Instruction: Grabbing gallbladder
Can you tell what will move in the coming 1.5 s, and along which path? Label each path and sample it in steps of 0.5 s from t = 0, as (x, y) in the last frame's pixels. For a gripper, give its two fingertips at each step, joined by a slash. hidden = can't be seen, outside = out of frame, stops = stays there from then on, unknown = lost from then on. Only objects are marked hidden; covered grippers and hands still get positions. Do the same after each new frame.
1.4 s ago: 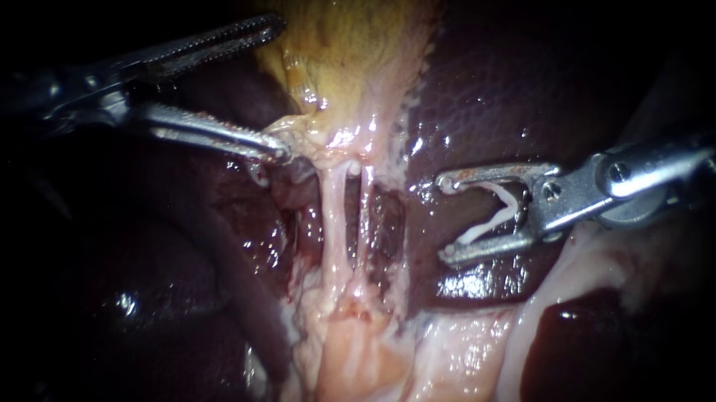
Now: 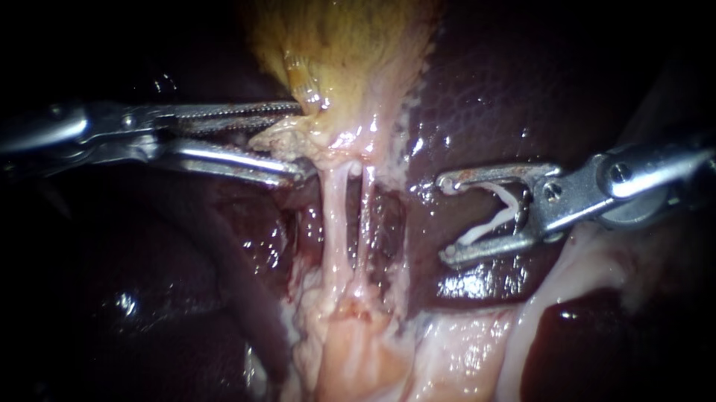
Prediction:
yellow gallbladder: (345, 74) (345, 74) (338, 69) (329, 61)
left gripper: (302, 107)/(305, 178) (300, 118)/(301, 153) (278, 110)/(278, 124) (246, 89)/(246, 103)

